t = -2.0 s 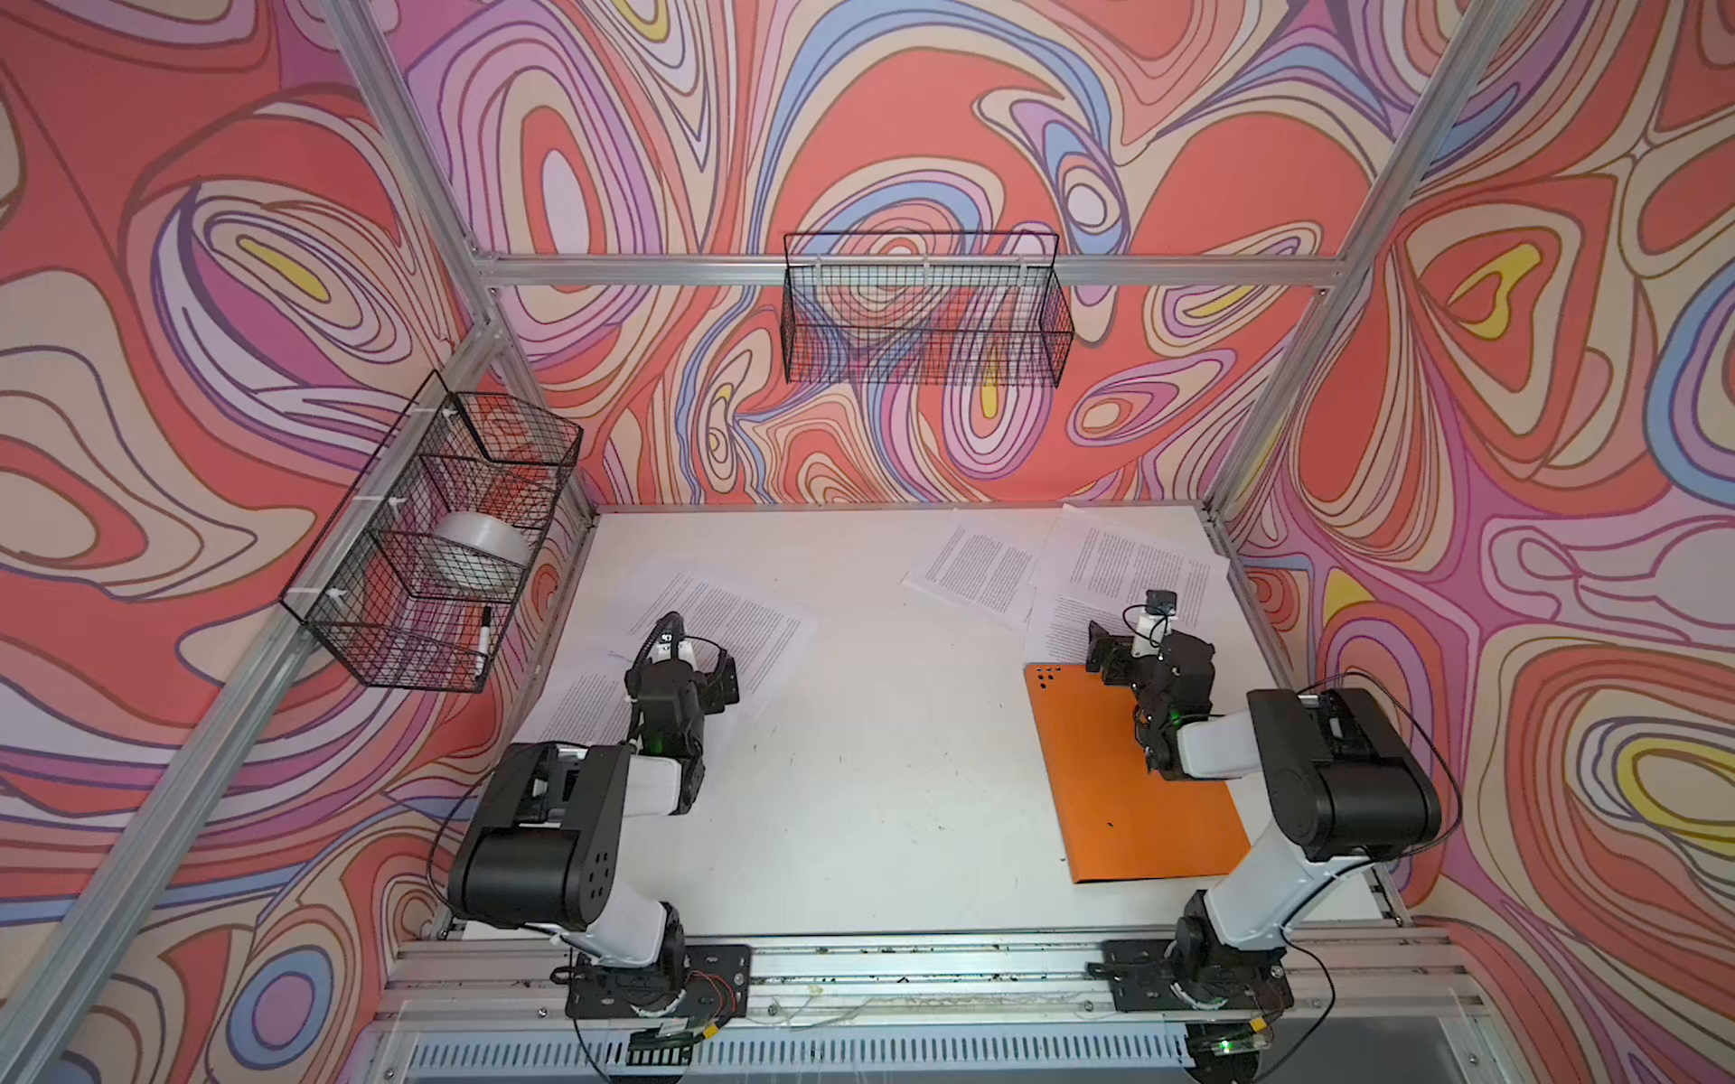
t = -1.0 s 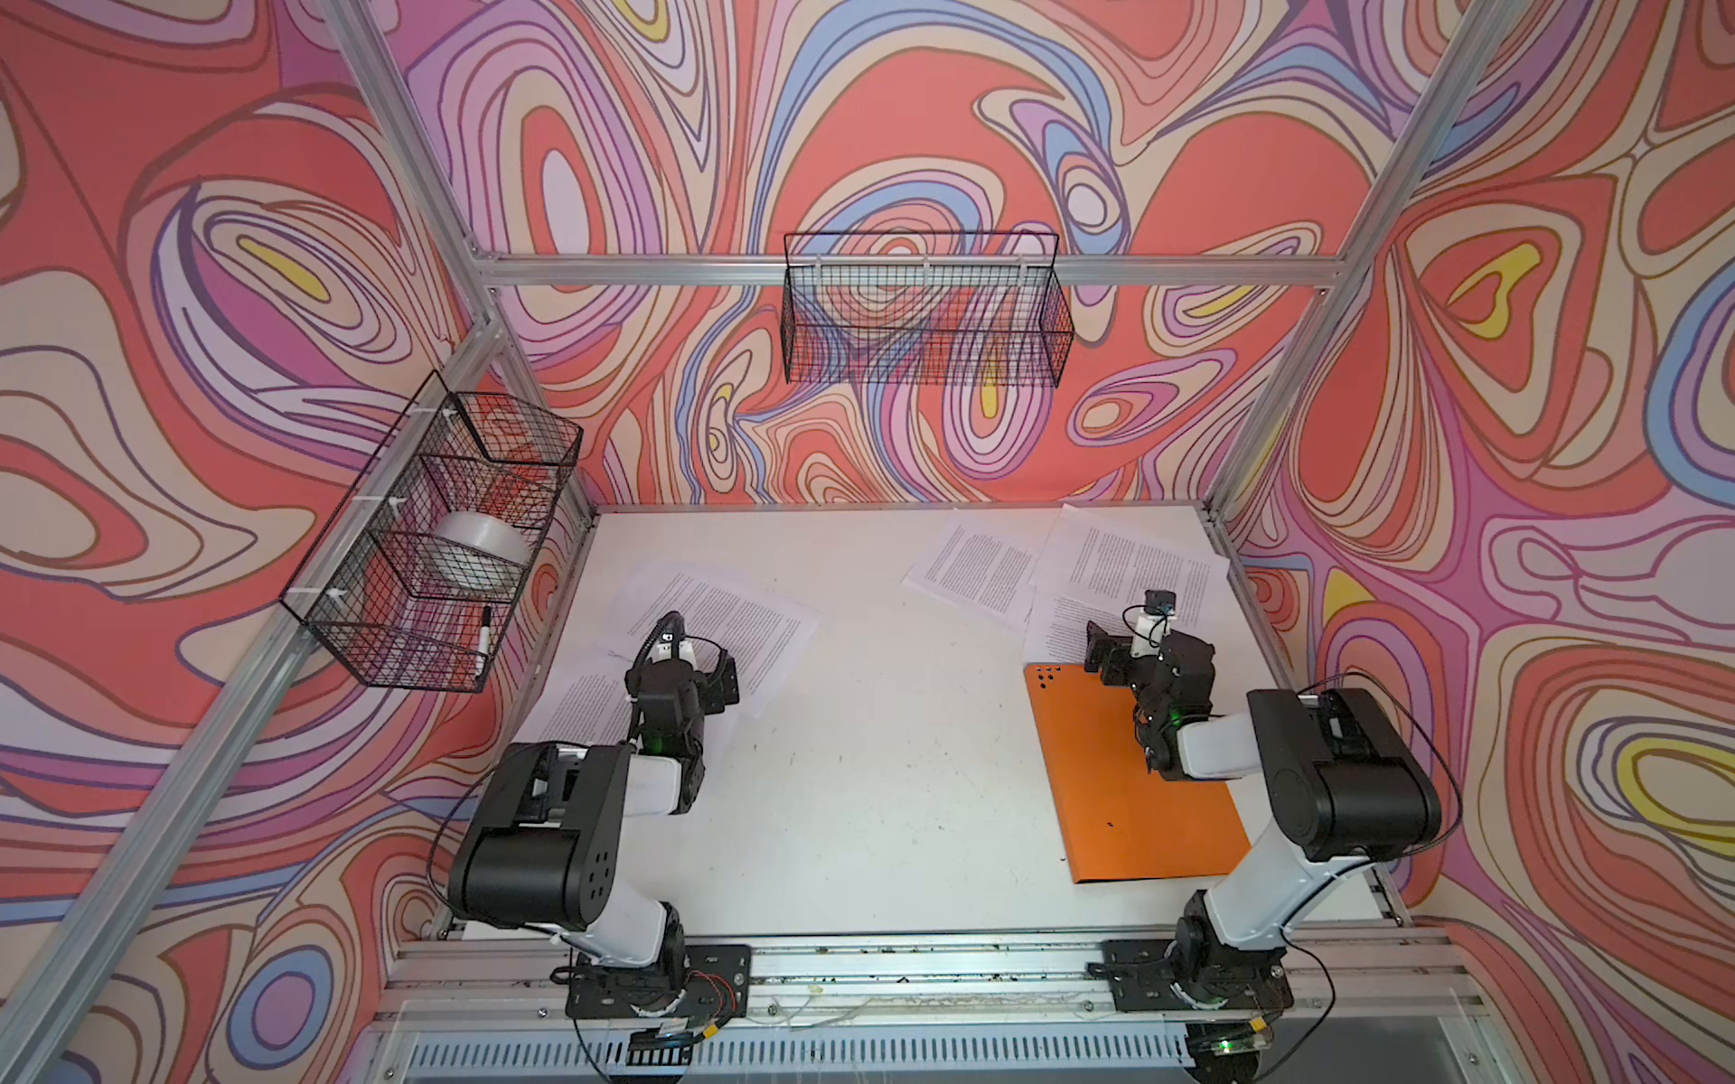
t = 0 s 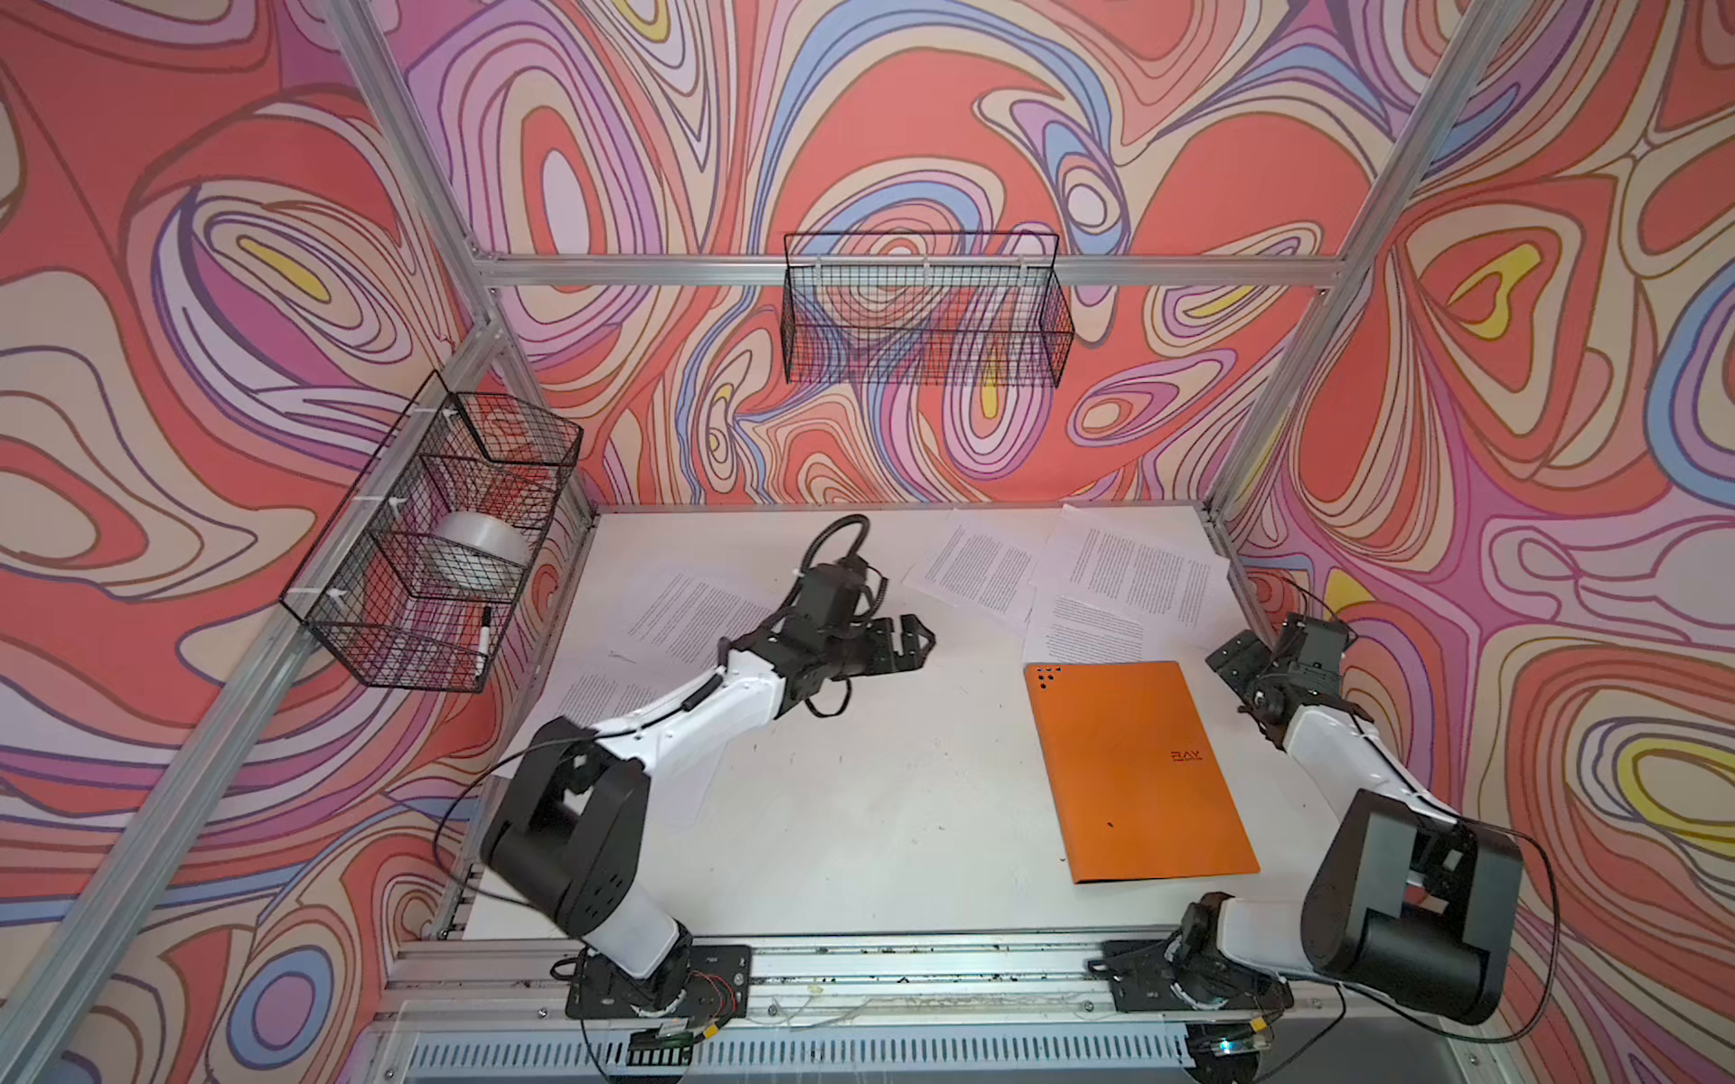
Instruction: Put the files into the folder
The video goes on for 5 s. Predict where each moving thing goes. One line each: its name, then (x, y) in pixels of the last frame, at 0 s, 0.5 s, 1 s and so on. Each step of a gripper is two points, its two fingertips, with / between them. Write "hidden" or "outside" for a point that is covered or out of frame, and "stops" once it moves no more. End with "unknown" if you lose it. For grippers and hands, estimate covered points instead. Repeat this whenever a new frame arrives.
orange folder with black interior: (1133, 767) (1133, 767) (1078, 759) (1023, 751) (978, 746) (977, 747) (981, 740) (987, 743) (989, 737) (1023, 717) (1037, 709)
robot's left gripper: (875, 648)/(933, 639) (1006, 737)/(1061, 731) (1011, 736)/(1062, 719) (950, 694)/(989, 669) (912, 686)/(952, 668) (914, 691)/(954, 677) (914, 692)/(954, 679) (918, 697)/(956, 679) (910, 694)/(948, 670) (863, 644)/(912, 616) (847, 654)/(898, 628)
robot's right gripper: (1228, 651)/(1275, 701) (1223, 702)/(1254, 757) (1176, 701)/(1203, 749) (1083, 702)/(1110, 747) (1047, 697)/(1077, 736) (1037, 708)/(1071, 742) (1043, 677)/(1071, 705) (1027, 686)/(1043, 704) (1039, 686)/(1040, 687) (1061, 655)/(1062, 656) (1050, 637)/(1071, 647)

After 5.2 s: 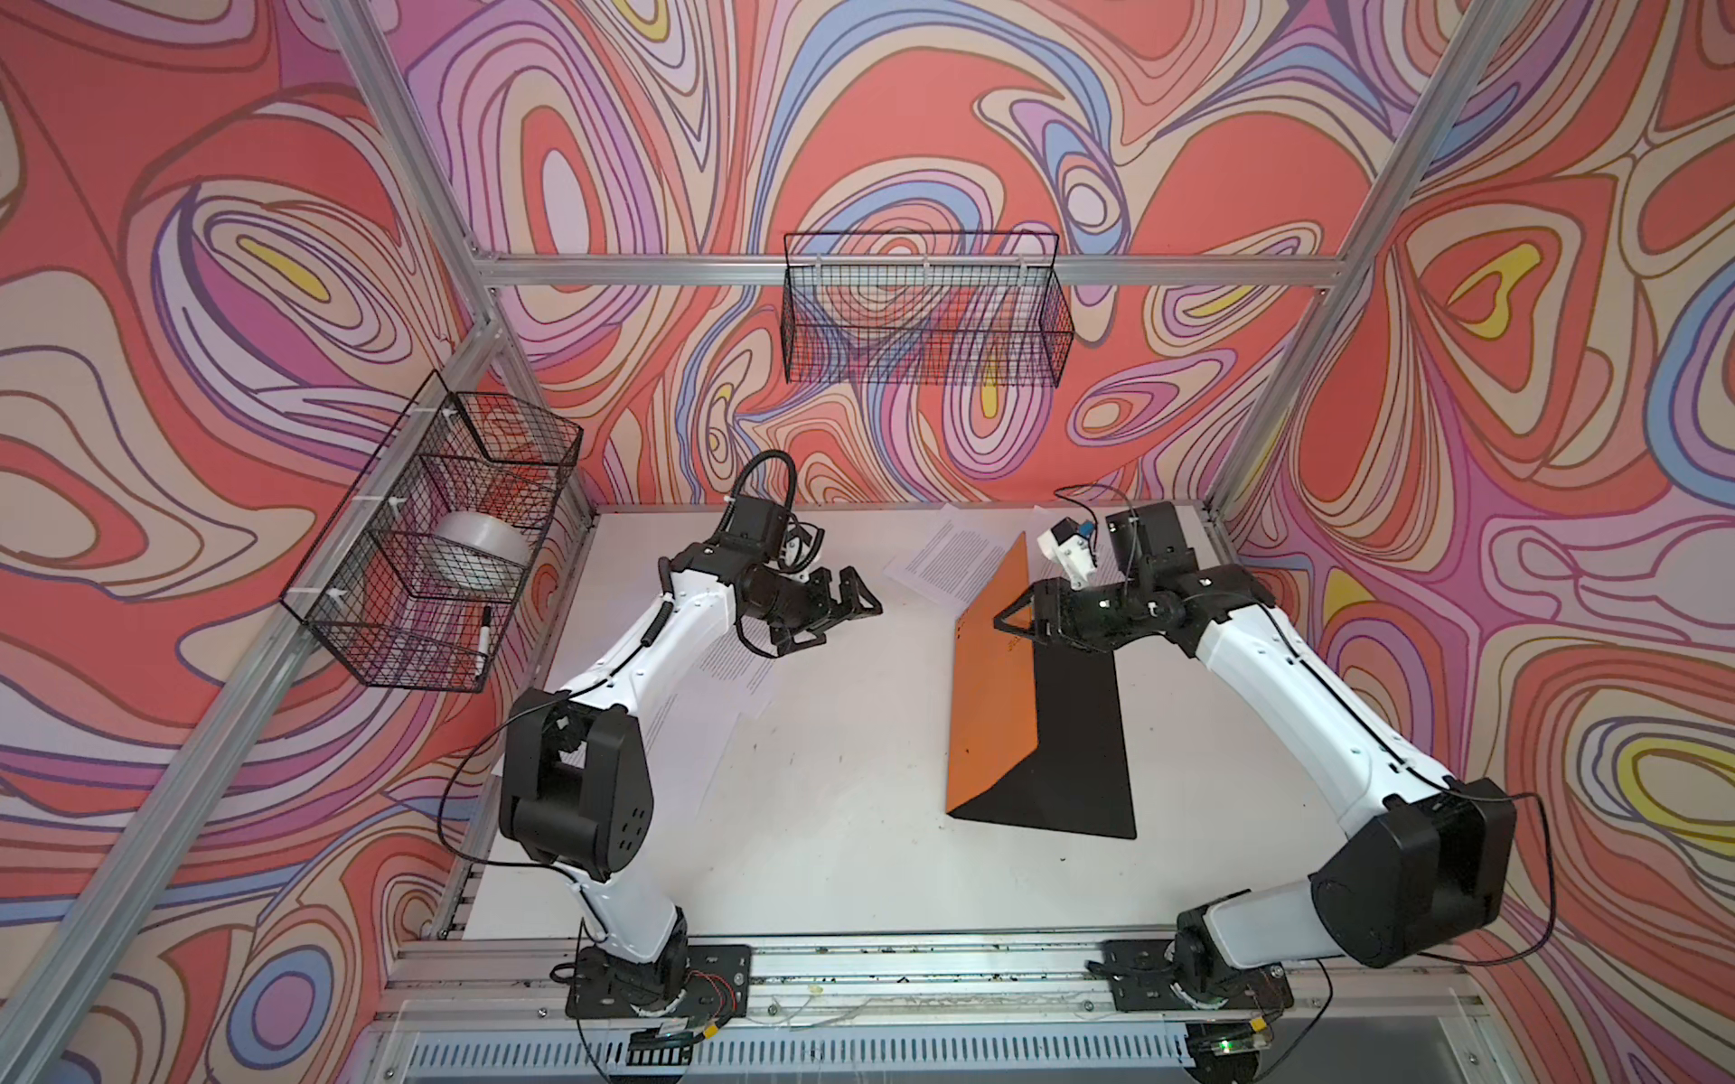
orange folder with black interior: (1036, 710) (990, 725) (954, 724) stops
robot's left gripper: (829, 637)/(880, 609) (731, 561)/(780, 522) (806, 639)/(860, 612) (882, 735)/(937, 716) (877, 757)/(929, 736) stops
robot's right gripper: (994, 623)/(1019, 632) (798, 647)/(830, 650) (928, 616)/(952, 624) (975, 718)/(999, 727) (970, 728)/(983, 734) (968, 743)/(976, 747) stops

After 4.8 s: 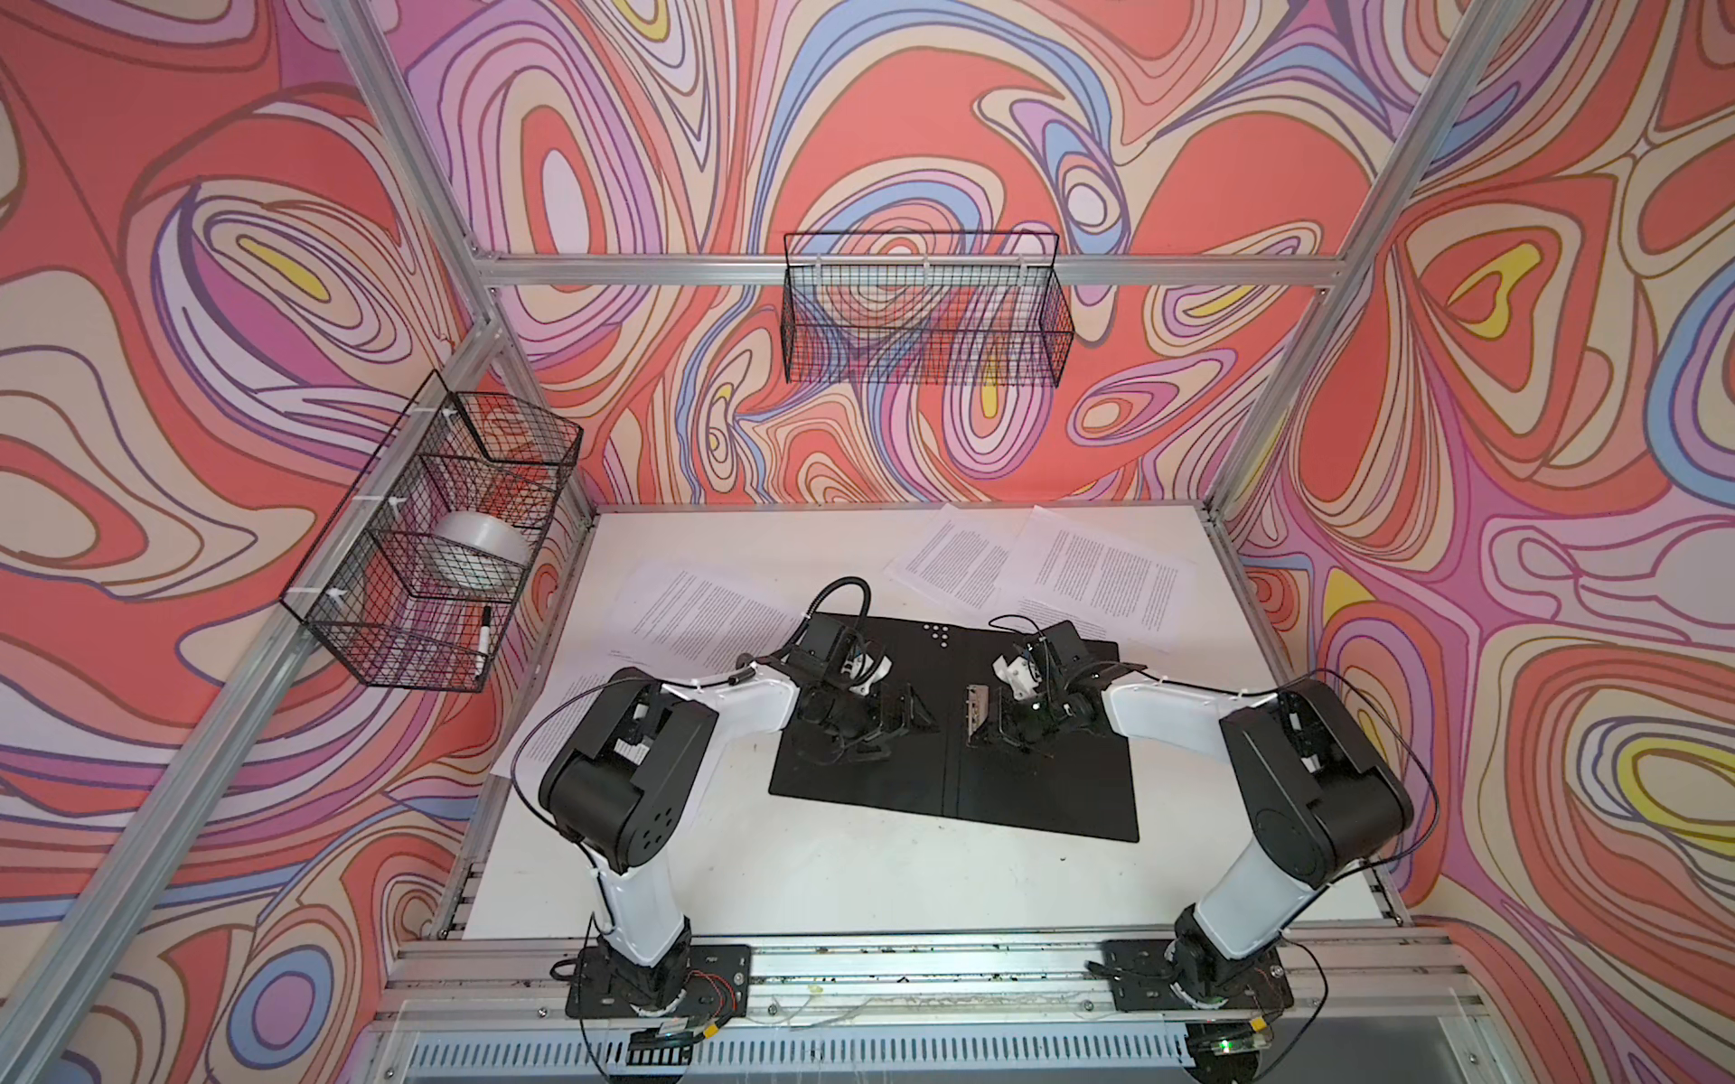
printed white paper sheet: (602, 732) (602, 732) (602, 732) (602, 732) (602, 732) (602, 732) (602, 732) (602, 732) (607, 717) (618, 688) (618, 688)
printed white paper sheet: (621, 732) (621, 732) (621, 732) (621, 732) (621, 732) (621, 732) (621, 732) (621, 732) (623, 720) (629, 696) (629, 696)
robot's left gripper: (888, 759)/(935, 735) (890, 759)/(935, 734) (890, 759)/(935, 734) (890, 759)/(935, 734) (890, 759)/(934, 734) (876, 743)/(927, 719) (729, 758)/(786, 714) (667, 861)/(694, 787) (650, 805)/(654, 735) (667, 749)/(674, 700) (672, 744)/(676, 710)
robot's right gripper: (974, 741)/(975, 741) (978, 742)/(979, 743) (973, 698)/(987, 705) (987, 737)/(988, 738) (959, 658)/(968, 664) (970, 604)/(998, 620) (966, 632)/(1013, 642) (885, 657)/(929, 661) (886, 665)/(930, 671) (904, 687)/(946, 690) (905, 691)/(946, 693)

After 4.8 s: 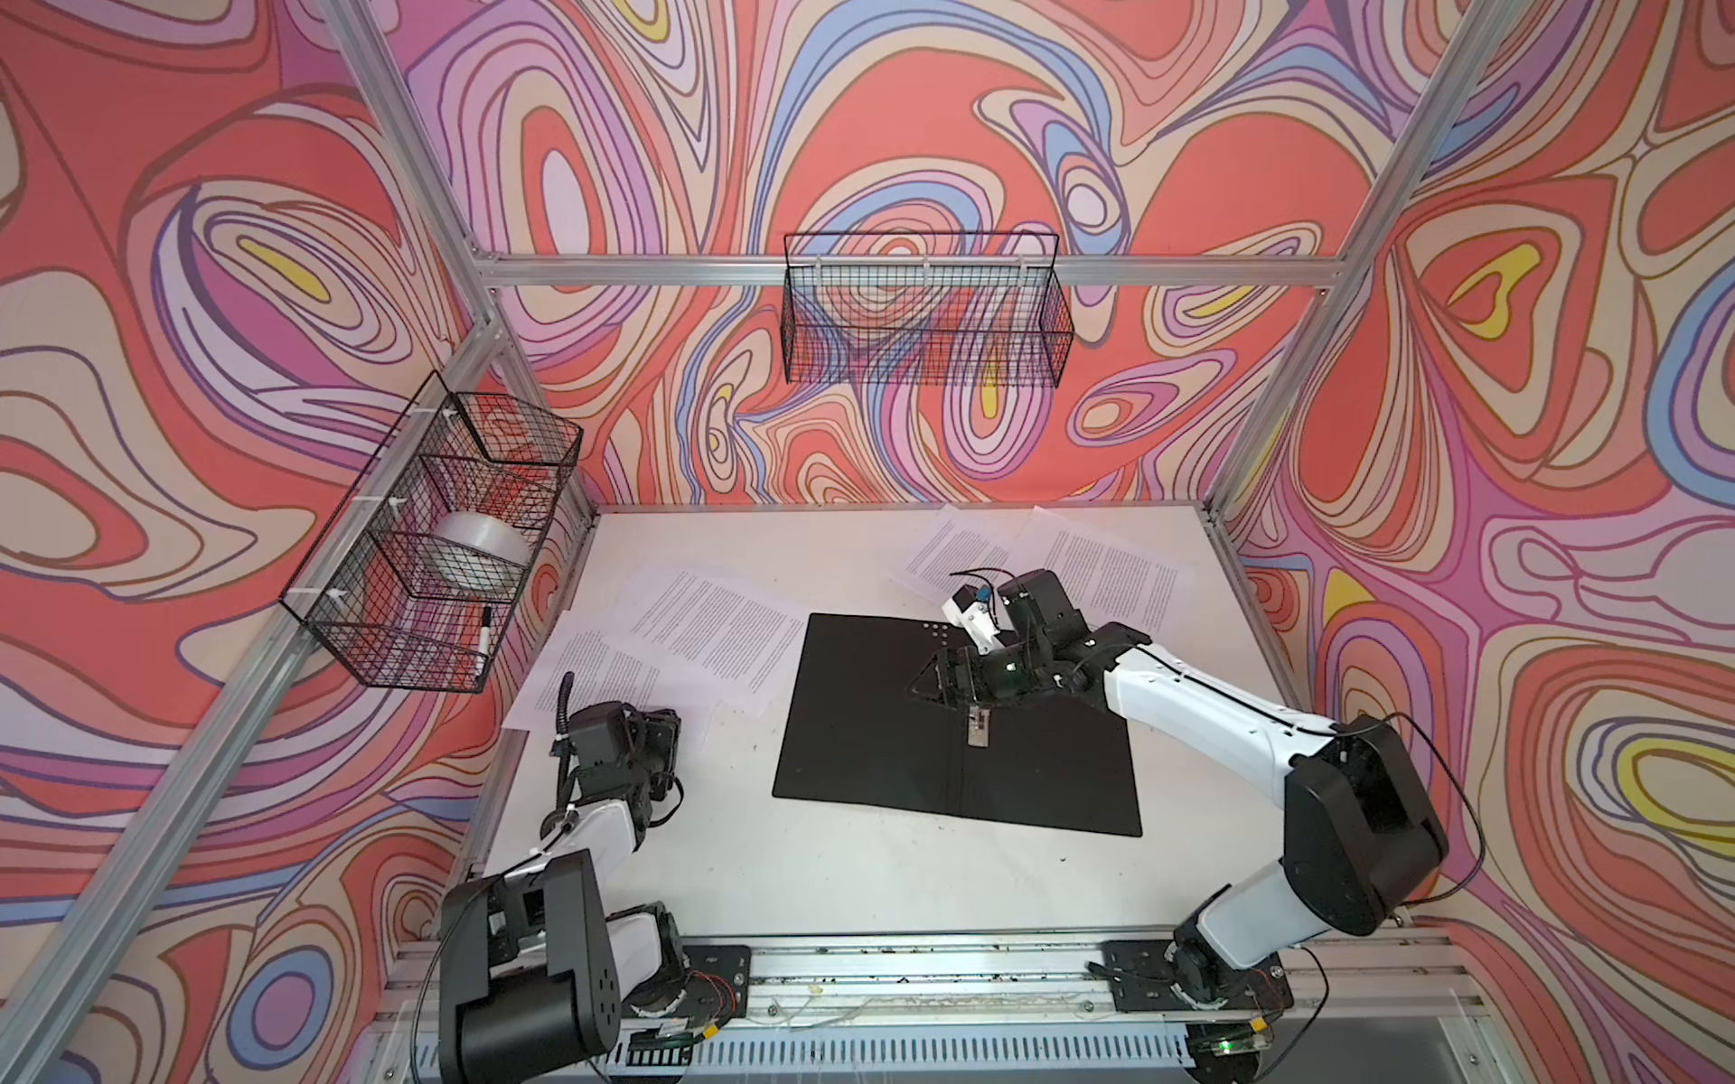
printed white paper sheet: (618, 688) (618, 686) (620, 670) (621, 648) (621, 635) (621, 617) (636, 626) (698, 653) (722, 685) (754, 711) (775, 725)
printed white paper sheet: (629, 696) (629, 694) (629, 679) (629, 656) (629, 643) (629, 625) (642, 634) (702, 661) (729, 699) (743, 725) (751, 740)
robot's left gripper: (667, 749)/(671, 713) (681, 764)/(686, 722) (694, 733)/(694, 692) (697, 693)/(693, 671) (685, 666)/(685, 665) (668, 642)/(668, 640) (681, 648)/(682, 646) (729, 613)/(730, 612) (804, 735)/(805, 734) (773, 808)/(774, 806) (784, 815)/(786, 814)
robot's right gripper: (906, 692)/(947, 694) (904, 695)/(946, 697) (903, 696)/(944, 700) (902, 694)/(943, 699) (902, 696)/(942, 703) (903, 697)/(943, 702) (919, 677)/(960, 684) (939, 651)/(979, 661) (935, 655)/(973, 667) (889, 700)/(928, 709) (859, 712)/(897, 722)

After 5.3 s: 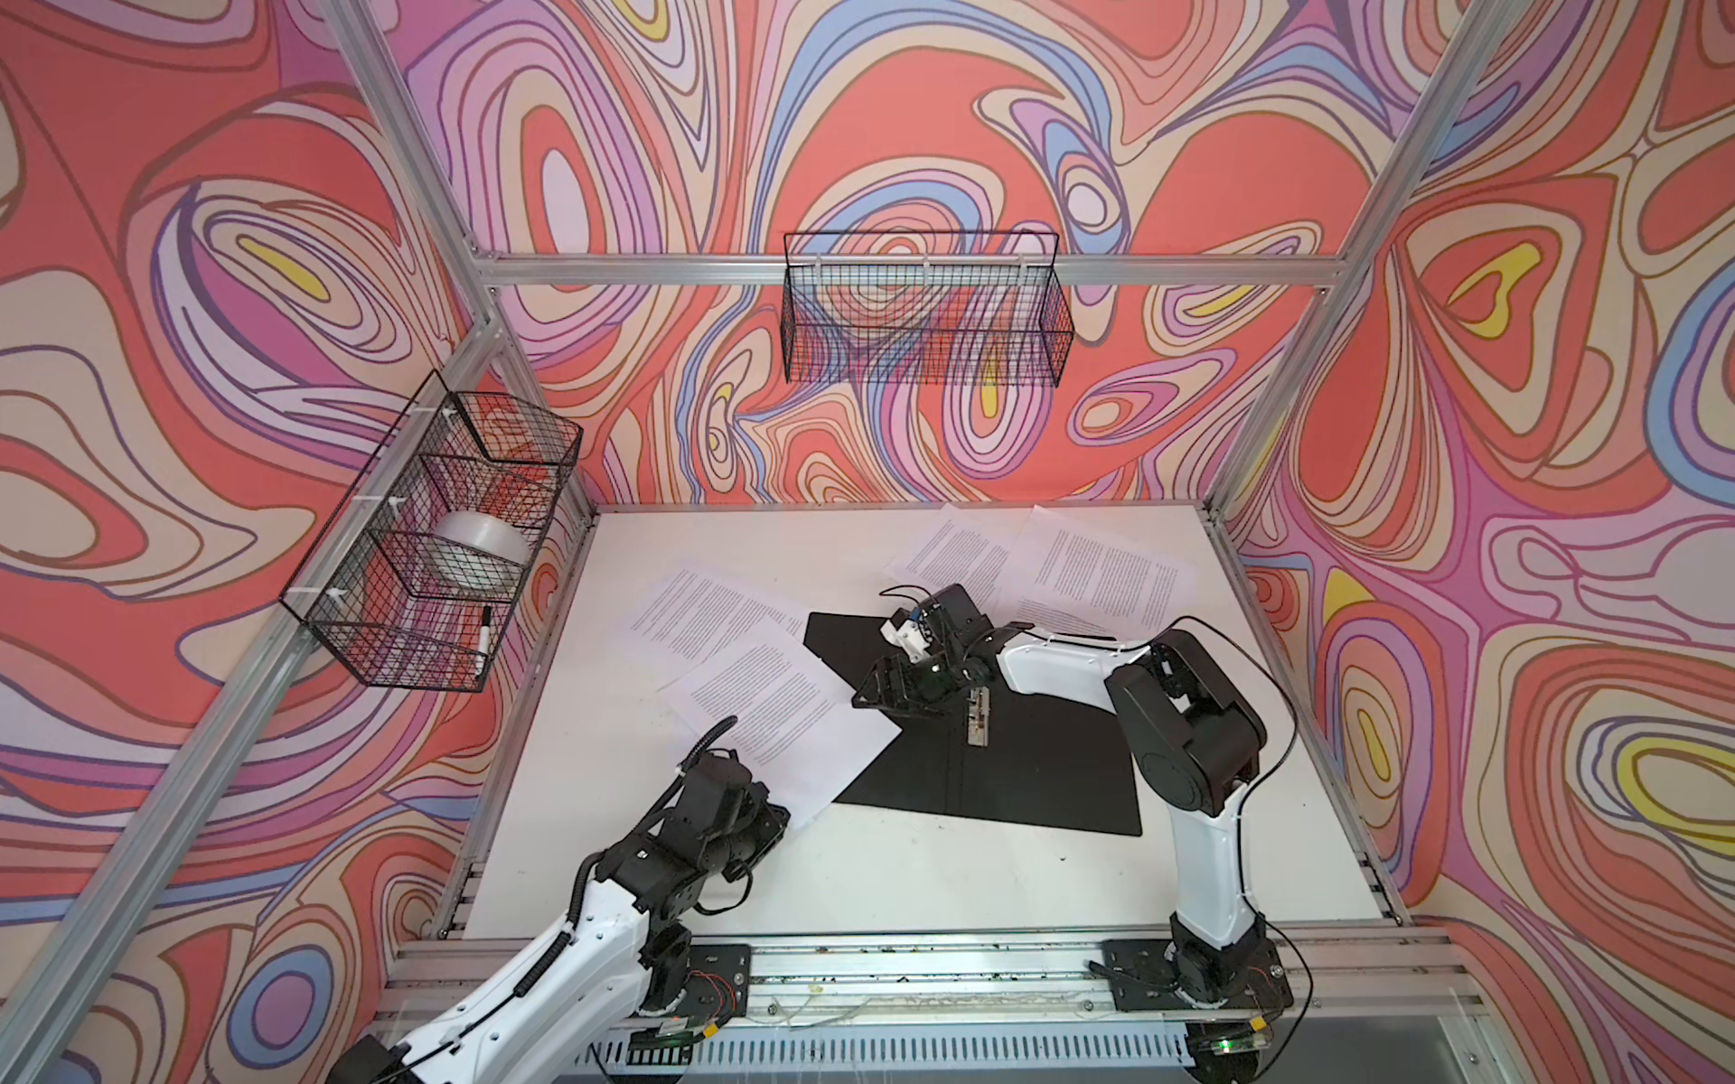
printed white paper sheet: (778, 724) (778, 724) (778, 724) (784, 718) (821, 682) (894, 606) (1038, 612) (1065, 668) (1067, 684) (1061, 693) (1055, 701)
robot's left gripper: (785, 815)/(786, 814) (784, 818)/(785, 817) (782, 820)/(784, 818) (781, 821)/(783, 819) (754, 833)/(792, 796) (768, 804)/(821, 764) (853, 751)/(910, 727) (901, 746)/(956, 725) (904, 747)/(958, 726) (912, 743)/(965, 722) (917, 740)/(969, 720)
robot's right gripper: (853, 704)/(887, 712) (844, 714)/(868, 721) (827, 702)/(851, 707) (842, 709)/(842, 709) (864, 669)/(865, 670) (925, 588)/(926, 588) (1080, 616)/(1081, 616) (1113, 683)/(1114, 684) (1119, 698)/(1119, 699) (1106, 701)/(1107, 701) (1103, 720)/(1103, 721)

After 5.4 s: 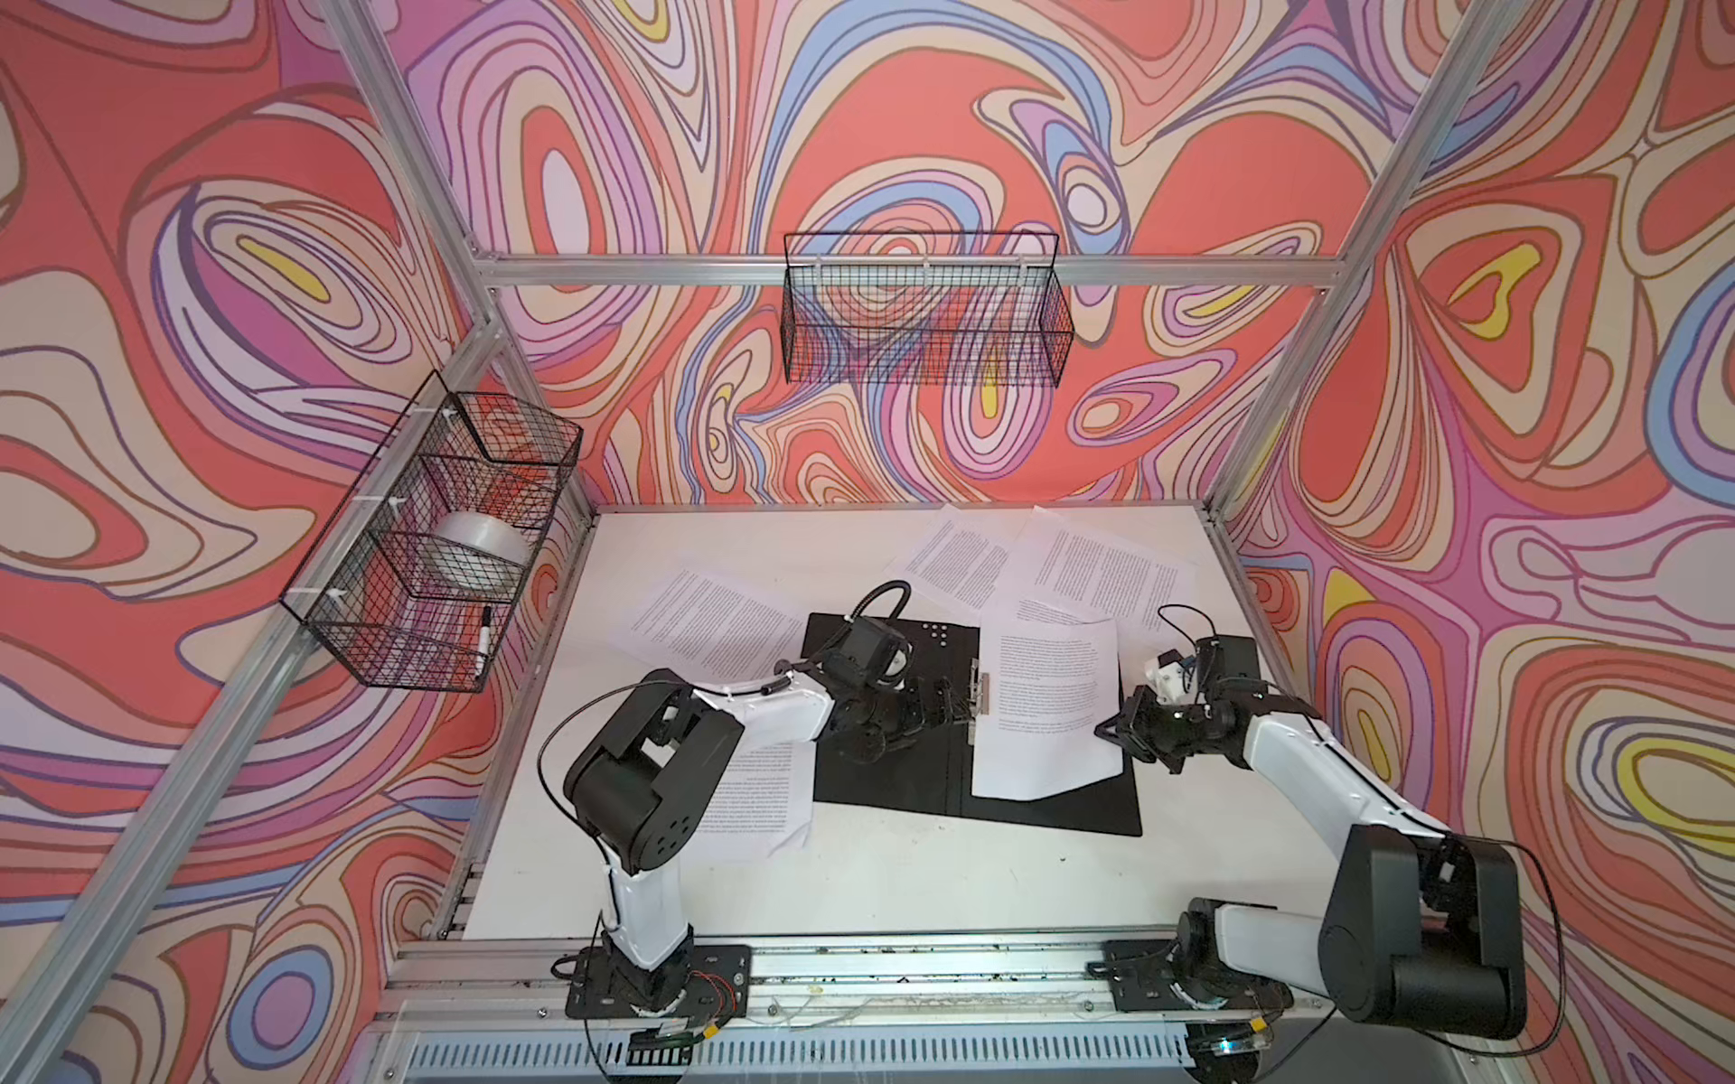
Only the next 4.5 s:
robot's left gripper: (915, 740)/(967, 718) (887, 724)/(933, 696) (875, 720)/(920, 691) stops
robot's right gripper: (1097, 731)/(1097, 732) (1072, 737)/(1072, 737) (1084, 729)/(1085, 729) (1087, 740)/(1088, 741) (1082, 729)/(1083, 730) (1077, 729)/(1093, 735) (1068, 705)/(1105, 725) (1068, 676)/(1097, 695) (1071, 662)/(1097, 677) (1090, 674)/(1091, 675)

